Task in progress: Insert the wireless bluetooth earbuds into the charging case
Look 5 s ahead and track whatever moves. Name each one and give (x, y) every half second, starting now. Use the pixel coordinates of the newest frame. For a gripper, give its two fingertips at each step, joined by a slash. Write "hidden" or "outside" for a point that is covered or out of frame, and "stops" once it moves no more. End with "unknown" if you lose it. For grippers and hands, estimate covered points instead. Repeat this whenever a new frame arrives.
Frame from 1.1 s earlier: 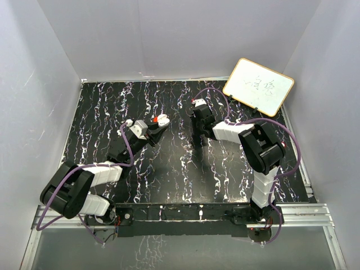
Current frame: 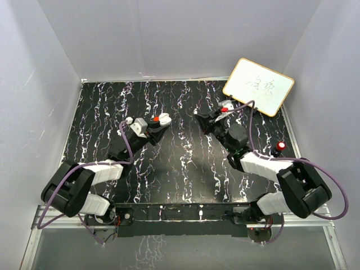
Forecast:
white round charging case: (165, 119) (168, 118) (168, 118) (169, 119) (169, 119) (169, 120) (169, 120) (170, 120) (170, 121) (171, 124) (175, 127)
white earbud: (195, 113) (188, 122) (178, 121) (174, 117) (172, 118) (170, 119) (170, 119) (170, 119) (170, 119) hidden hidden
robot's left gripper: (167, 122)/(169, 125) (171, 121)/(173, 123) (171, 121)/(173, 123) (172, 122)/(174, 125) (173, 123)/(175, 126) (173, 123)/(175, 126) (173, 123)/(175, 126) (173, 122)/(175, 125) (173, 122)/(174, 124) (172, 124)/(174, 127) (176, 130)/(177, 133)
robot's right gripper: (196, 114)/(196, 114) (187, 126)/(187, 126) (179, 123)/(179, 122) (175, 117)/(175, 117) (172, 118)/(173, 118) (171, 118)/(172, 118) (172, 118)/(172, 118) (172, 118)/(172, 118) (173, 120)/(176, 117) (187, 107)/(193, 103) (173, 105)/(185, 99)

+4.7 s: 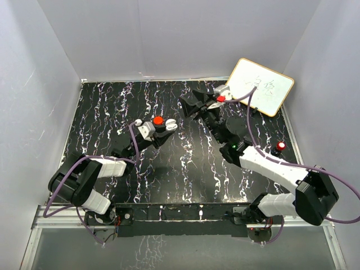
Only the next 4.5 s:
white round charging case: (172, 125) (176, 128) (178, 130) (177, 130) (176, 127) (175, 127) (173, 129) hidden hidden (168, 132)
robot's left gripper: (173, 128)/(175, 131) (177, 131)/(178, 134) (178, 133)/(179, 136) (178, 130)/(179, 133) (176, 124)/(177, 126) (176, 129)/(178, 130) (174, 133)/(176, 134) (166, 129)/(177, 132) (124, 121)/(141, 115) (103, 129)/(116, 115)
robot's right gripper: (180, 96)/(191, 90) (174, 112)/(185, 107) (176, 119)/(186, 114) (177, 124)/(186, 120) (189, 118)/(201, 115) (198, 117)/(212, 115) (199, 116)/(213, 114) (198, 116)/(212, 114) (204, 118)/(222, 118) (207, 118)/(225, 119)

